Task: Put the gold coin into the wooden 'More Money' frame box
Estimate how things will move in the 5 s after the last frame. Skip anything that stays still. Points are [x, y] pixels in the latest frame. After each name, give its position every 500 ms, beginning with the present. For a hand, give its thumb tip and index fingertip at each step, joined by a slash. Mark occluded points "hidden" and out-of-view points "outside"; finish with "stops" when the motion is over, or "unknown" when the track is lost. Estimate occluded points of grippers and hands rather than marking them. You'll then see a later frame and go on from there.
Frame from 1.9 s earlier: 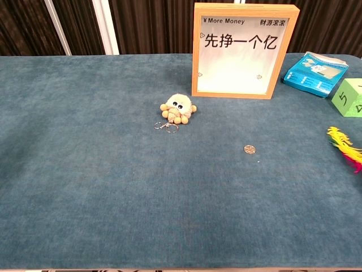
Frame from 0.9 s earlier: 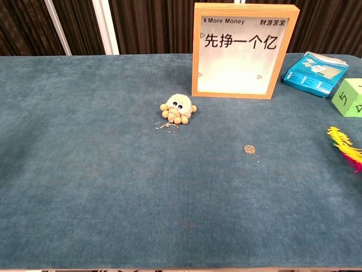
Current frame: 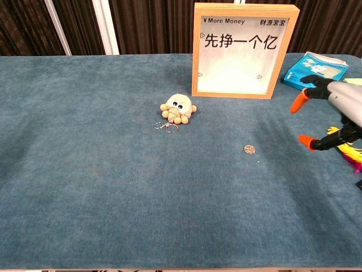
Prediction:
gold coin: [249, 150] [249, 150] [249, 150] [249, 150] [249, 150] [249, 149] [249, 149] [250, 150] [250, 146] [251, 130] [274, 60]
right robot hand with orange fingertips: [299, 137]/[292, 112] [285, 146]/[277, 127] [267, 149]/[259, 132] [257, 155]/[250, 140] [255, 158]/[248, 144] [254, 159]/[248, 146] [251, 158]/[247, 147] [249, 155]/[247, 148] [247, 149]/[247, 144] [248, 134]/[248, 130] [269, 64]/[270, 60]

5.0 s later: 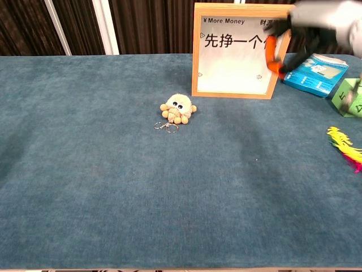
gold coin: [274, 60] hidden hidden hidden hidden hidden hidden [242, 2] [242, 2] [231, 54] [225, 88]
right robot hand with orange fingertips: [269, 64]/[270, 60] [255, 0]/[255, 0] outside outside outside [244, 0]/[242, 0] [246, 0]/[243, 0] [245, 0]/[242, 0] [244, 0]/[241, 0] [245, 0]/[241, 0] outside

